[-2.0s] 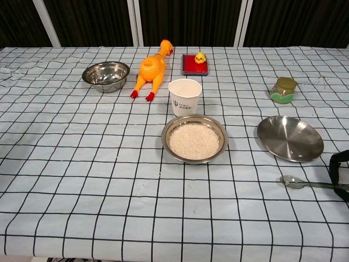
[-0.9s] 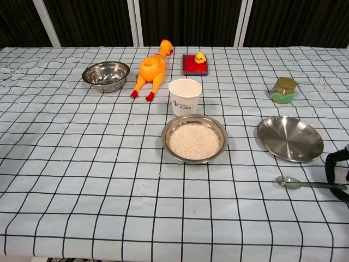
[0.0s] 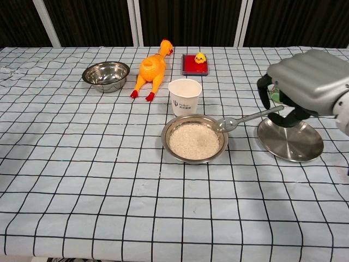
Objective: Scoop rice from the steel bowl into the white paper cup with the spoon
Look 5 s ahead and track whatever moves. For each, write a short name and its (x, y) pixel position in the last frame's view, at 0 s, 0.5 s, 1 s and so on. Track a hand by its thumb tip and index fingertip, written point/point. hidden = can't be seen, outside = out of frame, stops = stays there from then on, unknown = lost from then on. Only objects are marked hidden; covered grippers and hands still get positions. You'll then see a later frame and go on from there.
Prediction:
clear gray plastic spoon: (247, 118) (214, 111) (206, 111) (215, 115) (221, 123) (223, 132) (225, 134) (225, 134) (225, 134) (222, 133) (222, 135)
right robot hand: (270, 116)/(267, 107) (232, 104)/(227, 97) (219, 105)/(214, 98) (226, 108)/(222, 102) (233, 116)/(229, 110) (238, 129)/(233, 122) (240, 133)/(235, 125) (241, 133)/(236, 125) (241, 133)/(237, 125) (241, 131)/(238, 122) (243, 134)/(241, 126)

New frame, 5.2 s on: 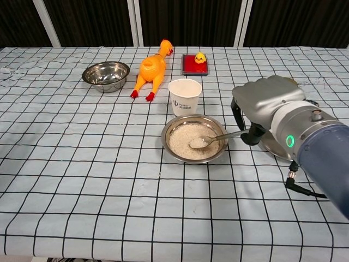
clear gray plastic spoon: (222, 137) (220, 133) (216, 116) (214, 82) (217, 74) (214, 74) (206, 72) (202, 70) (249, 83) (300, 102) (310, 127)
right robot hand: (244, 137)/(242, 129) (243, 134)/(241, 126) (240, 118)/(238, 110) (236, 85)/(235, 77) (237, 75)/(236, 67) (234, 71)/(230, 63) (222, 67)/(216, 60) (213, 63)/(208, 57) (266, 78)/(262, 71) (322, 101)/(320, 92) (333, 127)/(328, 114)

